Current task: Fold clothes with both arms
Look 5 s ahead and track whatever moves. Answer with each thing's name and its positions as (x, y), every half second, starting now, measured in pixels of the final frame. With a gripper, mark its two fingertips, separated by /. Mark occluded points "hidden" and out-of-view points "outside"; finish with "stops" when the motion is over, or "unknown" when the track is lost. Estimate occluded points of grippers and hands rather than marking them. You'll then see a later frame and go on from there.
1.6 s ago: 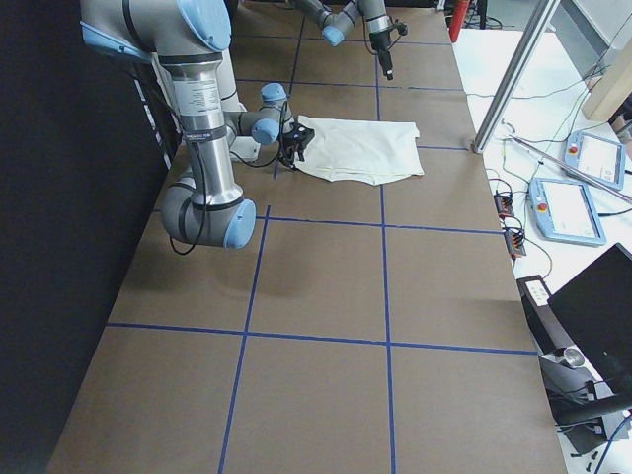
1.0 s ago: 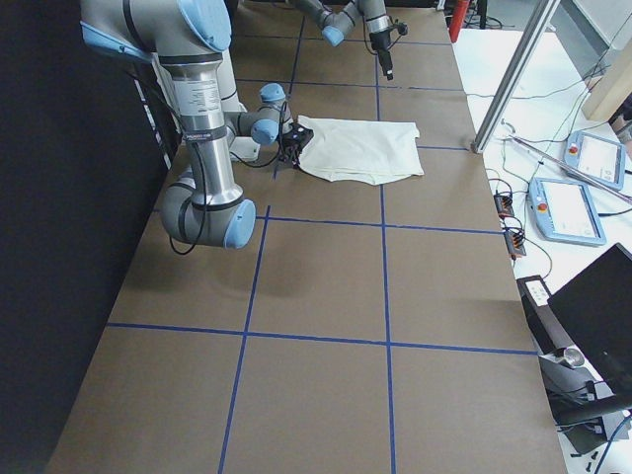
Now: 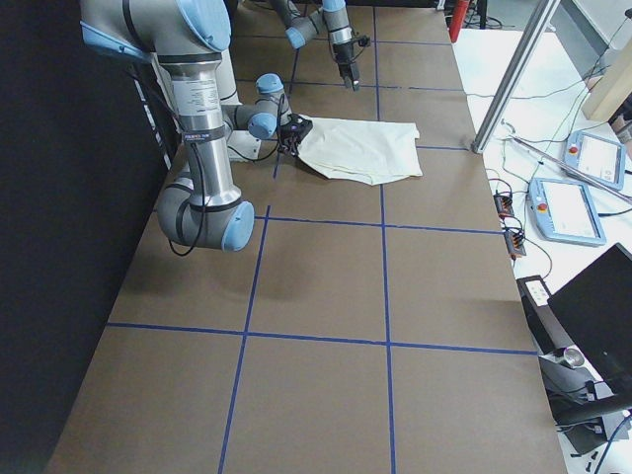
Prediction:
robot's left gripper: (349, 89)/(357, 92) (312, 108)/(318, 113) (298, 117)/(304, 122) (299, 122)/(300, 123) (296, 108)/(296, 108) (297, 92)/(297, 92) (340, 95)/(341, 95) (364, 104)/(364, 104) (369, 107)/(370, 107) (376, 107)/(377, 107) (387, 111)/(389, 114)
robot's right gripper: (297, 156)/(297, 157) (297, 157)/(296, 158) (297, 158)/(296, 159) (297, 160)/(296, 161) (295, 151)/(294, 152) (299, 135)/(298, 136) (339, 139)/(338, 139) (365, 148)/(365, 149) (375, 154)/(374, 154) (382, 155)/(381, 156) (392, 156)/(388, 162)

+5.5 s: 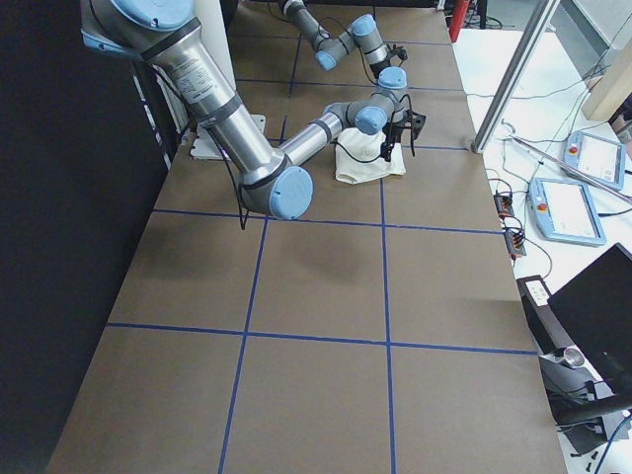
robot's left gripper: (393, 98)/(397, 105) (383, 83)/(386, 88) (365, 102)/(366, 103) (346, 121)/(346, 121) (344, 122)/(344, 122) (341, 115)/(342, 115) (340, 85)/(340, 85) (358, 40)/(358, 40) (368, 1)/(368, 2) outside outside
robot's right gripper: (396, 145)/(388, 161) (390, 156)/(381, 172) (384, 171)/(373, 191) (383, 173)/(372, 193) (383, 172)/(373, 193) (383, 169)/(373, 190) (370, 177)/(359, 199) (356, 205)/(349, 229) (335, 232)/(331, 261) (326, 247)/(324, 278) (328, 262)/(328, 293)

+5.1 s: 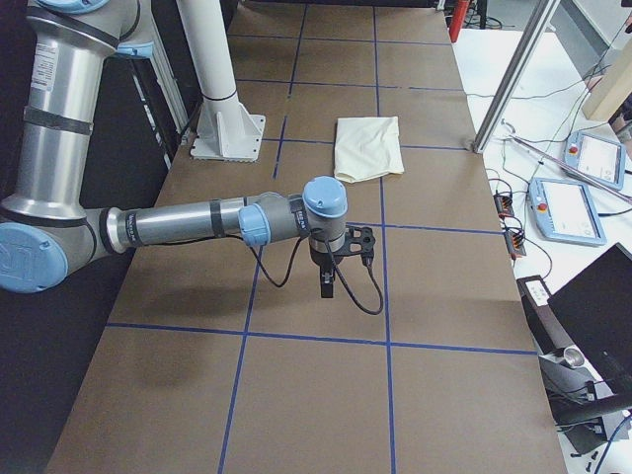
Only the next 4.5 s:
robot's left gripper: outside outside outside outside outside stops
robot's right gripper: (329, 264)/(328, 294) (326, 274)/(328, 305) (329, 272)/(329, 304) (335, 268)/(332, 299) (336, 272)/(332, 303) (326, 287)/(326, 320) (326, 288)/(326, 321) (325, 289)/(325, 321) (327, 287)/(327, 320) (330, 282)/(331, 314)

